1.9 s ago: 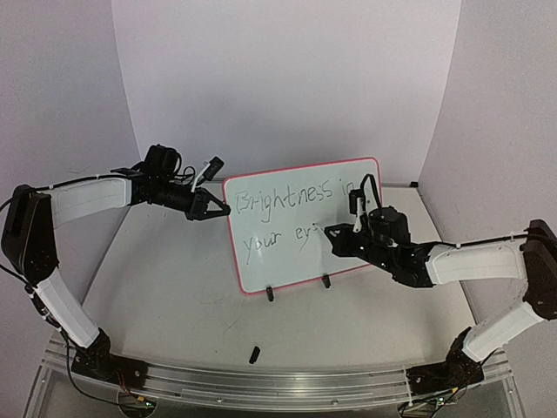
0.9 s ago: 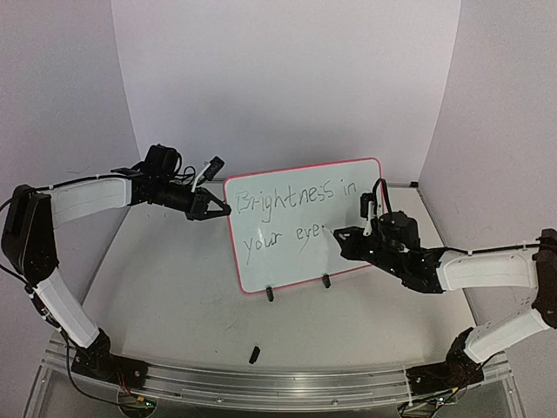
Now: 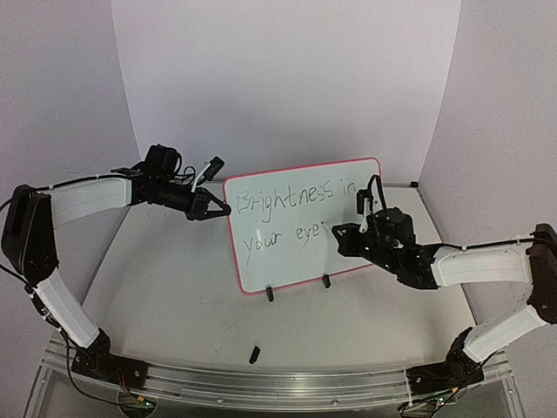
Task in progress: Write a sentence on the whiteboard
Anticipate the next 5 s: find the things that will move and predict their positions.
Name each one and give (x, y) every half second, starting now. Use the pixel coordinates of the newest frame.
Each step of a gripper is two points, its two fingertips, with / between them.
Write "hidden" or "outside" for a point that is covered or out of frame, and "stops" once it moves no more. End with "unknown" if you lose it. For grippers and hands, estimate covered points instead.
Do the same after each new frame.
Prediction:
pink-framed whiteboard: (305, 224) (305, 224) (305, 224) (305, 224) (305, 224) (305, 224) (305, 224) (305, 224) (294, 226) (284, 229) (281, 231)
white marker pen: (332, 228) (333, 232) (333, 235) (333, 237) (334, 238) (338, 239) (339, 239) (365, 209) (379, 204) (384, 204) (381, 215)
left gripper: (230, 212)/(230, 207) (230, 212)/(230, 207) (230, 212)/(230, 207) (230, 212)/(230, 207) (230, 212)/(230, 207) (230, 212)/(230, 207) (230, 212)/(230, 207) (229, 213)/(229, 208) (215, 217)/(215, 211) (198, 221)/(197, 216) (189, 254)/(188, 249)
right gripper: (332, 231)/(334, 226) (332, 234)/(335, 230) (332, 237)/(336, 233) (332, 238)/(335, 233) (334, 239)/(337, 235) (338, 241)/(340, 236) (339, 241)/(342, 236) (364, 212)/(367, 207) (378, 207)/(381, 202) (381, 206)/(385, 202) (379, 217)/(382, 212)

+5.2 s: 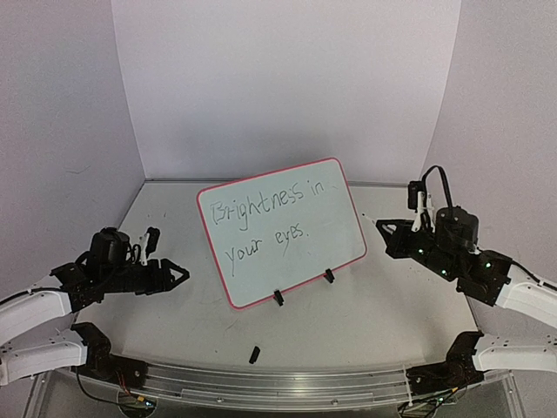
white marker pen: (379, 224) (368, 238) (366, 241) (367, 241) (368, 240) (369, 241) (370, 244) (370, 246) (371, 246) (371, 246) (368, 258)
black marker cap: (254, 354) (254, 354) (254, 354) hidden hidden hidden hidden hidden (273, 354) stops
left gripper: (188, 277)/(188, 273) (230, 331)/(229, 326) (252, 357)/(254, 348) (267, 361)/(269, 352) (281, 361)/(283, 354) (283, 360)/(285, 354) (278, 359)/(281, 353) (274, 358)/(277, 353) stops
right gripper: (376, 226)/(379, 220) (364, 239)/(367, 235) (362, 242)/(365, 238) (363, 242)/(366, 237) (365, 241)/(367, 237) (366, 243)/(369, 238) (367, 245)/(369, 240) (367, 246)/(370, 242) (367, 246)/(370, 242) (367, 246)/(370, 242) (365, 258)/(367, 254)

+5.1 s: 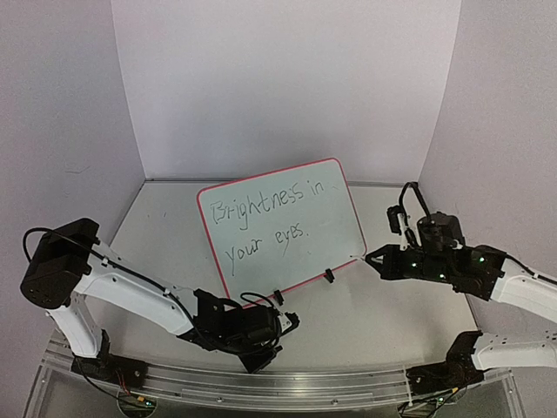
white marker pen: (367, 259) (337, 297) (320, 313) (314, 317) (309, 322) (305, 325) (305, 326) (305, 327) stops
black marker cap: (276, 350) (264, 346) (274, 344) (276, 344) stops
left gripper: (272, 355)/(275, 349) (259, 353)/(260, 347) (270, 351)/(269, 346) stops
right gripper: (365, 260)/(366, 256) (335, 299)/(334, 294) (319, 314)/(317, 309) (314, 319)/(311, 314) (309, 322)/(306, 318) (306, 325)/(302, 321) (305, 327)/(302, 323) (305, 329)/(302, 325) (304, 332)/(301, 327) stops

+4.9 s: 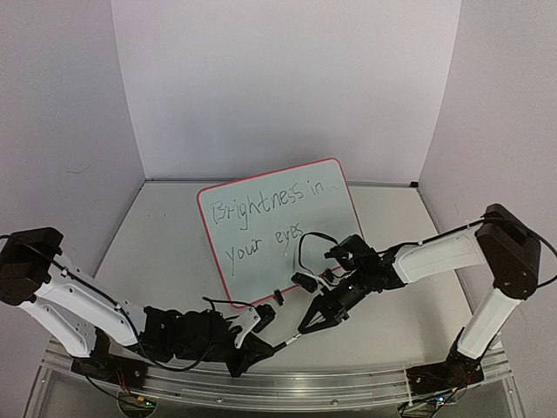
white marker pen: (303, 330) (301, 327) (299, 328) (298, 330) (298, 330) (298, 331) (298, 332) (298, 325) (297, 325) (293, 336) (289, 351)
black marker cap: (278, 347) (279, 342) (279, 342) (279, 343) (280, 343) (280, 344) (280, 345) (278, 337) (275, 339) (270, 346) (263, 355)
left gripper: (273, 354)/(272, 347) (275, 350)/(273, 344) (275, 350)/(273, 344) (275, 351)/(273, 345) (275, 351)/(273, 345) (276, 352)/(274, 346) (276, 353)/(274, 346) (276, 332)/(266, 318) (244, 311)/(241, 302) (211, 296)/(214, 290) (184, 284)/(188, 276)
right gripper: (302, 334)/(298, 329) (298, 331)/(295, 326) (297, 333)/(292, 327) (295, 334)/(292, 329) (294, 335)/(291, 329) (295, 336)/(292, 330) (295, 337)/(292, 332) (295, 329)/(292, 324) (293, 322)/(287, 318) (317, 297)/(308, 291) (354, 262)/(343, 253)

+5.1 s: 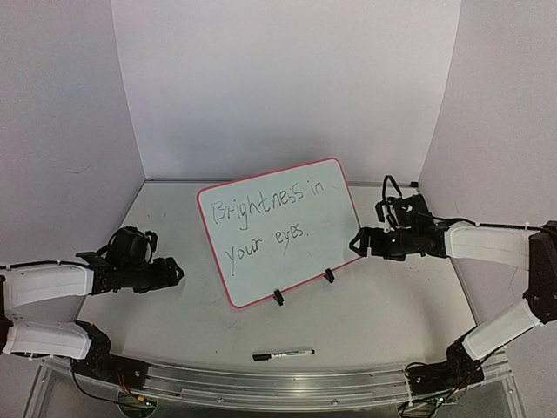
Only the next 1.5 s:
left gripper: (178, 281)/(183, 273) (158, 243)/(160, 232) (148, 233)/(145, 211) (146, 232)/(143, 210)
right gripper: (362, 255)/(350, 246) (400, 240)/(391, 228) (415, 244)/(414, 224) (419, 242)/(421, 220)

